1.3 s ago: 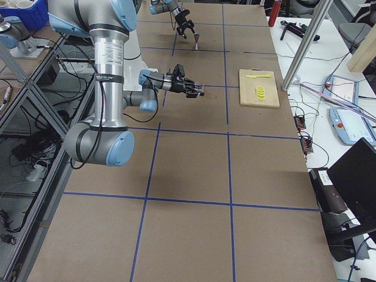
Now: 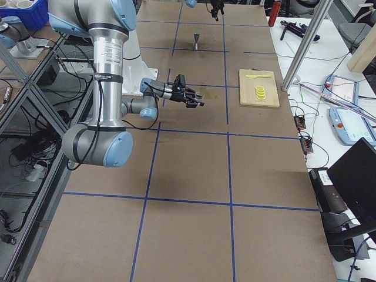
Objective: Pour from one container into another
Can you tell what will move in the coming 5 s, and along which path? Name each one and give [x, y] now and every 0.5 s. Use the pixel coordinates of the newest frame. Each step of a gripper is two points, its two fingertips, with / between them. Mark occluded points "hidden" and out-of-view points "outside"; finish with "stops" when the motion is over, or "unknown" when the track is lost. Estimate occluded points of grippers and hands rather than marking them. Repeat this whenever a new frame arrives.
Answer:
small clear glass cup: [200, 99] [199, 106] [199, 113] [199, 120] [198, 125] [198, 129] [198, 133] [196, 134] [195, 134] stops
robot's left gripper: [223, 19]/[218, 25] [228, 10]/[224, 15] [225, 8]/[221, 12] [223, 7]/[219, 11] stops
robot's right gripper: [203, 99]/[204, 105] [203, 107]/[204, 113] [203, 114]/[203, 119] [202, 120]/[203, 127] [202, 125]/[202, 132] [201, 128]/[202, 135] [201, 131]/[202, 138] [200, 133]/[200, 139] [198, 132]/[199, 139] stops

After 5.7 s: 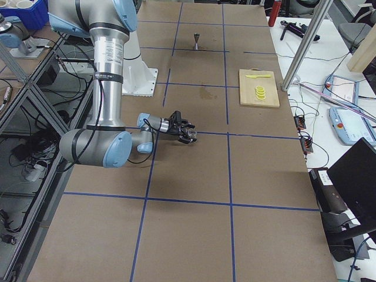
robot's left gripper: [225, 5]/[220, 9] [225, 5]/[220, 9] [224, 5]/[220, 9] [224, 6]/[220, 10] [224, 7]/[220, 12] [224, 7]/[220, 12] [223, 7]/[219, 12] [220, 8]/[216, 11] [217, 4]/[213, 9] stops
robot's right gripper: [195, 128]/[196, 140] [190, 129]/[192, 142] [182, 130]/[185, 144] [178, 130]/[181, 144] [173, 134]/[177, 149] [186, 148]/[190, 164] [201, 165]/[209, 181] [203, 171]/[211, 189] [201, 173]/[210, 191] [200, 169]/[209, 187] [191, 176]/[199, 195]

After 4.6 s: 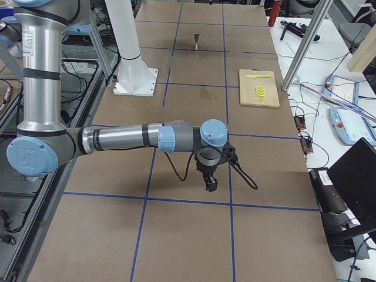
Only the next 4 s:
robot's left gripper: [214, 5]/[211, 9] [216, 4]/[213, 8] [213, 3]/[210, 7] [213, 2]/[210, 6] [212, 1]/[209, 5] outside/[209, 4] stops
robot's right gripper: [199, 171]/[207, 189] [190, 177]/[198, 196] [190, 177]/[198, 196] [190, 176]/[197, 195] [191, 176]/[198, 195] [197, 173]/[201, 193] [199, 172]/[201, 192] [200, 169]/[203, 189] [203, 166]/[206, 186]

